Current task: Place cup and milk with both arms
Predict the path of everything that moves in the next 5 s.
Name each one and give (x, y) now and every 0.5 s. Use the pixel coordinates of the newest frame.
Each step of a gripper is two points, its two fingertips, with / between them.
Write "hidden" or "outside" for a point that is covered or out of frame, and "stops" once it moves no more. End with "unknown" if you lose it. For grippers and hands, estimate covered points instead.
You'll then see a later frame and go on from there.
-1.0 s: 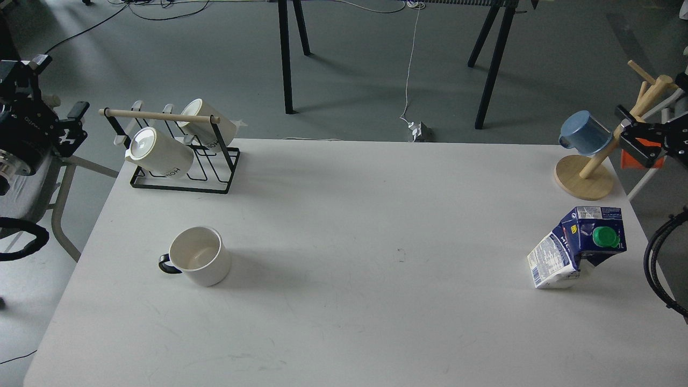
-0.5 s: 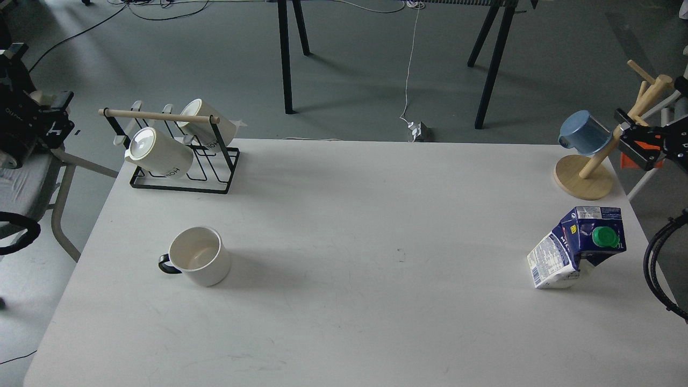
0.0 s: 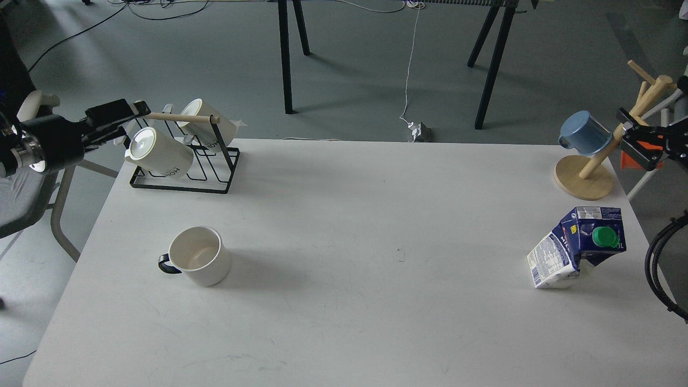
white mug with black handle: (199, 256) (199, 256) (199, 256) (200, 255) (219, 247) (320, 213) (350, 233) (350, 250) (350, 263) stops
robot's left gripper: (140, 106)/(118, 128) (170, 222)/(135, 211) (187, 244)/(154, 234) (199, 237)/(184, 231) (199, 228)/(198, 228) (306, 195)/(305, 195) (349, 239)/(347, 238) (346, 249)/(331, 241) (320, 151)/(301, 162) (187, 25)/(197, 62) (186, 37)/(196, 73)
robot's right gripper: (678, 81)/(622, 109) (677, 100)/(622, 126) (676, 104)/(621, 130) (675, 108)/(621, 134) (678, 111)/(623, 136) outside/(641, 133) outside/(650, 133) outside/(651, 138) outside outside (627, 299)/(585, 309)

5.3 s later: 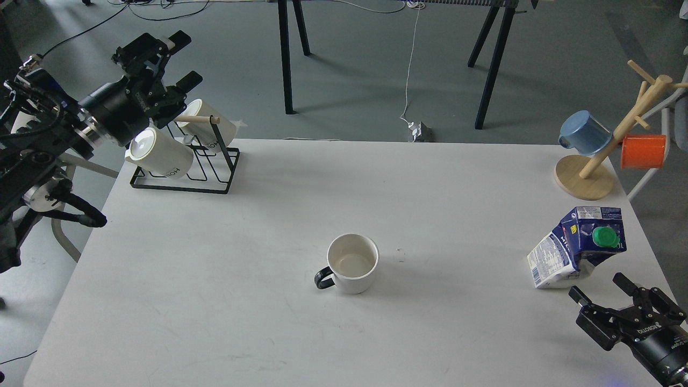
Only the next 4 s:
blue and white milk carton: (575, 246) (575, 246) (567, 244) (528, 227) (450, 249) (426, 256) stops
robot's left gripper: (189, 43)/(198, 79) (187, 51)/(196, 86) (187, 61)/(196, 96) (188, 69)/(196, 103) (186, 71)/(194, 105) (187, 71)/(194, 106) (186, 74)/(194, 109) (187, 94)/(193, 127) unknown
robot's right gripper: (614, 278)/(573, 289) (599, 260)/(559, 271) (574, 247)/(557, 251) (545, 227)/(532, 232) (439, 246)/(429, 256) (449, 247)/(418, 277) (471, 267)/(440, 300) (644, 249)/(598, 275) unknown

